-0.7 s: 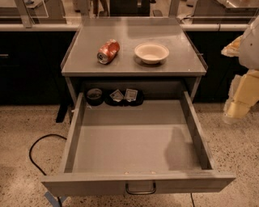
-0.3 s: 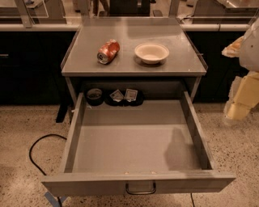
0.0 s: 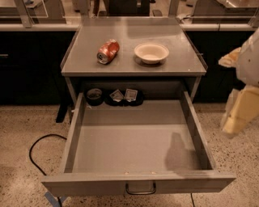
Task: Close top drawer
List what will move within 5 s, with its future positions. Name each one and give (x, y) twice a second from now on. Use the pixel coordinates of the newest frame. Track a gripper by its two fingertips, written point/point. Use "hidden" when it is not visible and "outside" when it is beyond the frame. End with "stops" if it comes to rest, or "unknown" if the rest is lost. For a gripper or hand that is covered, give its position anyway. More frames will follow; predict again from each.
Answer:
robot gripper with yellow fingers: (219, 62)/(226, 135) (207, 91)/(214, 166) (199, 109)/(208, 187) (193, 121)/(205, 202) (189, 139)/(203, 205) (187, 160)/(202, 205) (180, 184)/(197, 205) (169, 193)/(186, 205) (165, 197)/(181, 205) (163, 198)/(178, 205) (160, 194)/(175, 205)

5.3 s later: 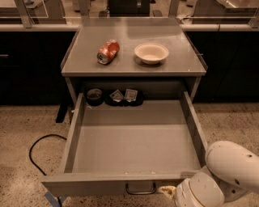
gray drawer with metal handle: (137, 139) (137, 139) (136, 132) (136, 126) (136, 118) (135, 109) (135, 107) (134, 99) (134, 99) (134, 97) (134, 93)
robot gripper with yellow fingers: (158, 189)/(174, 205) (156, 186)/(172, 205) (157, 176)/(173, 205) (158, 166)/(174, 205) (160, 152)/(173, 196) (162, 137)/(170, 182) (161, 133)/(167, 173) (157, 119)/(162, 158) (158, 123)/(163, 162) (158, 122)/(162, 157) (160, 114)/(162, 147)

